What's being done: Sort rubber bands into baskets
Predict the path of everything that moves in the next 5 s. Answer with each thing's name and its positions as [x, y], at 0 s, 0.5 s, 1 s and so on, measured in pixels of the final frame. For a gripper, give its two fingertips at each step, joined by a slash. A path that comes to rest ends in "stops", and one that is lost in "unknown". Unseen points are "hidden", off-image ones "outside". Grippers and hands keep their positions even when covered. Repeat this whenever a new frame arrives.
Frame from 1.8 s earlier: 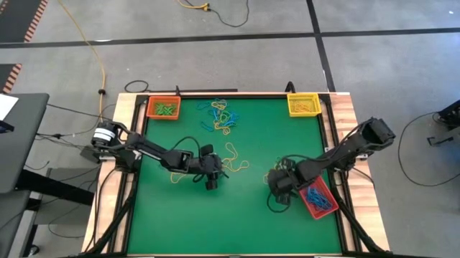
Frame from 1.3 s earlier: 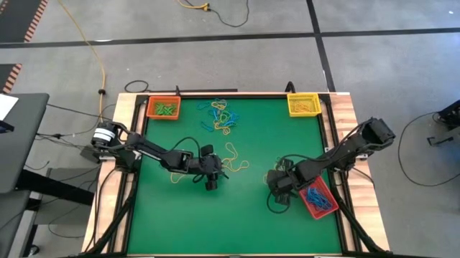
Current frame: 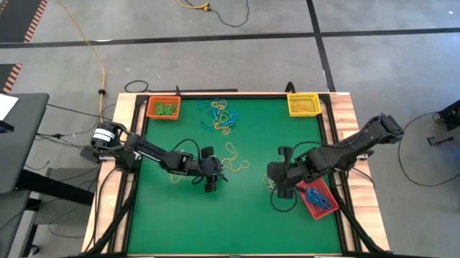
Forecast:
green rubber band: [266, 180] [265, 178] [258, 176] [252, 175] [248, 173] stops
robot's left gripper: [223, 166]/[224, 174] [223, 164]/[224, 171] [239, 161]/[240, 169] [245, 167]/[243, 181] [248, 169]/[246, 182] [247, 171]/[247, 177] [246, 174]/[246, 175] stops
robot's right gripper: [272, 174]/[272, 174] [273, 167]/[273, 167] [259, 175]/[259, 175] [254, 175]/[254, 175] [250, 175]/[250, 175] [249, 175]/[249, 174] [249, 175]/[249, 174] [254, 174]/[254, 173] [253, 172]/[253, 167] [248, 178]/[247, 172] [250, 174]/[250, 174]

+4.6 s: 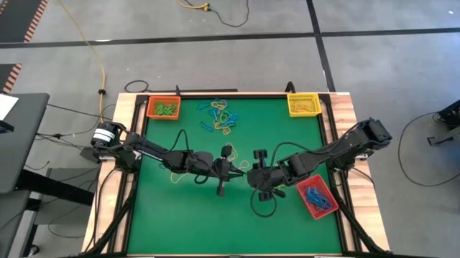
green rubber band: [247, 174] [247, 174] [242, 165] [238, 156] [229, 140] hidden [165, 108] hidden hidden hidden [170, 111]
robot's left gripper: [245, 174]/[245, 174] [245, 174]/[245, 174] [245, 173]/[245, 174] [243, 161]/[243, 161] [227, 137]/[227, 137] [193, 105]/[193, 105] [165, 100]/[165, 100] [162, 106]/[167, 109] [178, 112]/[183, 115] [210, 132]/[212, 138] [222, 150]/[223, 159]
robot's right gripper: [248, 178]/[247, 172] [250, 174]/[250, 173] [253, 172]/[253, 172] [263, 171]/[263, 169] [265, 171]/[266, 161] [261, 166]/[263, 158] stops

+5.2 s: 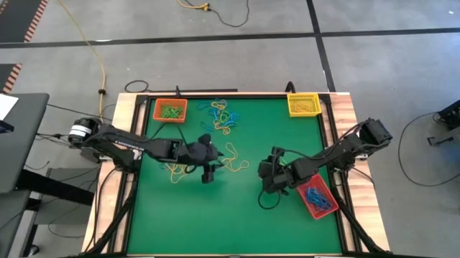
yellow rubber band: [238, 166] [238, 166] [238, 166] [238, 166] [238, 166] [236, 166] [234, 160] [255, 130] [279, 106] [291, 105] hidden
robot's left gripper: [223, 155]/[224, 164] [222, 161]/[223, 170] [221, 161]/[222, 170] [221, 163]/[222, 172] [220, 165]/[221, 174] stops
robot's right gripper: [260, 168]/[262, 160] [258, 168]/[260, 160] [254, 167]/[256, 159] [236, 168]/[237, 160] [231, 172]/[232, 164] [233, 170]/[233, 169] [238, 161]/[238, 161] [259, 129]/[259, 129] [285, 102]/[285, 102] [303, 93]/[303, 93] [305, 99]/[305, 98]

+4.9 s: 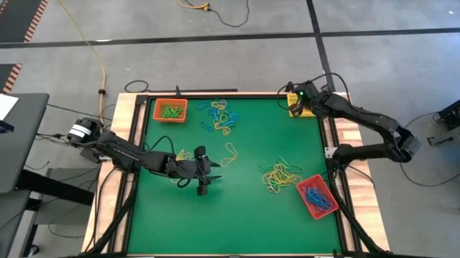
yellow rubber band: [229, 155] [229, 155] [229, 155] [229, 155] [229, 155] [229, 155] [229, 154] [228, 153] [227, 153] [235, 147] [251, 132]
robot's right gripper: [305, 97]/[305, 97] [304, 103]/[305, 102] [302, 103]/[305, 102] [292, 108]/[299, 104] [269, 129]/[272, 123] [245, 156]/[245, 150] [237, 161]/[237, 154] [232, 161]/[233, 154] [232, 157]/[232, 157] [236, 149]/[236, 149] [255, 130]/[255, 130]

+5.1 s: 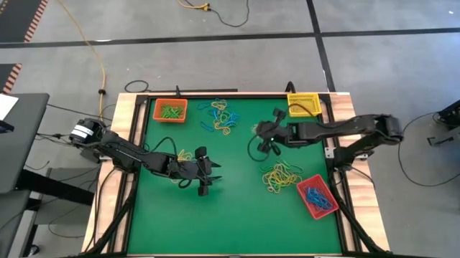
yellow rubber band: [254, 129] hidden [291, 108] hidden hidden hidden hidden hidden [298, 108] stops
robot's left gripper: [221, 167]/[221, 176] [221, 167]/[221, 176] [221, 167]/[221, 176] [221, 167]/[221, 176] [221, 167]/[221, 176] [221, 167]/[221, 176] [221, 167]/[221, 176] [216, 162]/[218, 171] [211, 150]/[214, 158] [213, 135]/[216, 143] [215, 131]/[217, 138]
robot's right gripper: [260, 126]/[260, 126] [285, 110]/[285, 110] [303, 100]/[303, 100] [304, 103]/[305, 102] [299, 105]/[301, 104] [296, 106]/[301, 103] [285, 109]/[290, 104] [262, 138]/[265, 131] [243, 170]/[243, 162] [237, 186]/[237, 178] [236, 190]/[235, 182]

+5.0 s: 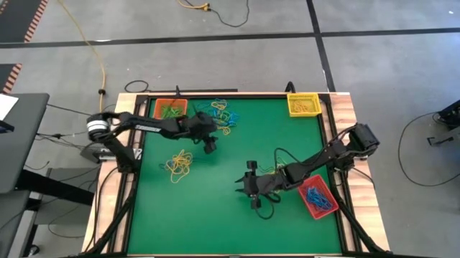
yellow rubber band: [221, 127] [221, 127] [221, 127] [223, 133] [225, 139] [227, 146] [228, 150] [229, 154] [230, 155] [239, 146] [257, 128]
robot's left gripper: [215, 131]/[218, 138] [218, 127]/[221, 134] [219, 131]/[219, 131] [221, 130]/[221, 130] [222, 133]/[222, 133] [223, 139]/[223, 139] [224, 145]/[224, 145] [225, 149]/[225, 149] [225, 150]/[225, 150] [223, 148]/[223, 151] [220, 157]/[221, 167]
robot's right gripper: [236, 190]/[235, 182] [237, 192]/[236, 184] [237, 192]/[236, 184] [237, 190]/[236, 182] [236, 170]/[238, 163] [232, 163]/[235, 156] [231, 157]/[234, 150] [230, 156]/[232, 150] [231, 154]/[231, 154] [234, 151]/[234, 151] [252, 130]/[252, 130]

